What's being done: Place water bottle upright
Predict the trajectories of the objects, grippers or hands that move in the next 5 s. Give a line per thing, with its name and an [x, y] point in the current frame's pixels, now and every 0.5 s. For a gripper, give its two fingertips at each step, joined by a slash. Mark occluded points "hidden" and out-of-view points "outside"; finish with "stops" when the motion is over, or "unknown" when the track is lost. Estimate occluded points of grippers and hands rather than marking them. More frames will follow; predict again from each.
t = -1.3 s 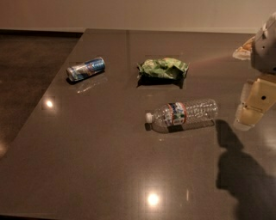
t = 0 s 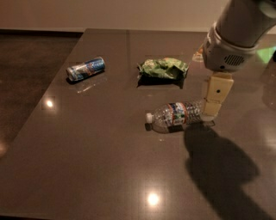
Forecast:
clear plastic water bottle: [183, 113] [183, 113] [183, 113] [183, 113] [183, 113] [184, 113] [186, 111] [186, 99] [186, 91] [187, 86] [186, 85]
robot gripper: [207, 119]/[193, 59] [198, 126]/[182, 71] [191, 134]/[172, 80] [184, 139]/[166, 86] [179, 141]/[163, 91] [172, 130]/[165, 102] [171, 123]/[166, 103] [172, 108]/[167, 90] [171, 96]/[168, 80] [169, 87]/[168, 72] [170, 82]/[169, 69]

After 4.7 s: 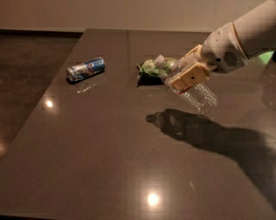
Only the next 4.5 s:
clear plastic water bottle: [187, 85] [184, 85] [180, 85] [178, 87] [176, 90] [174, 92] [173, 95] [172, 97] stops
robot gripper: [169, 85]/[168, 70] [170, 83]/[169, 69] [169, 83]/[169, 69] [169, 85]/[170, 71] [169, 88]/[170, 72] [168, 90]/[170, 75] [167, 95]/[169, 78] [166, 98]/[169, 81] [167, 101]/[169, 84] [176, 119]/[175, 72]

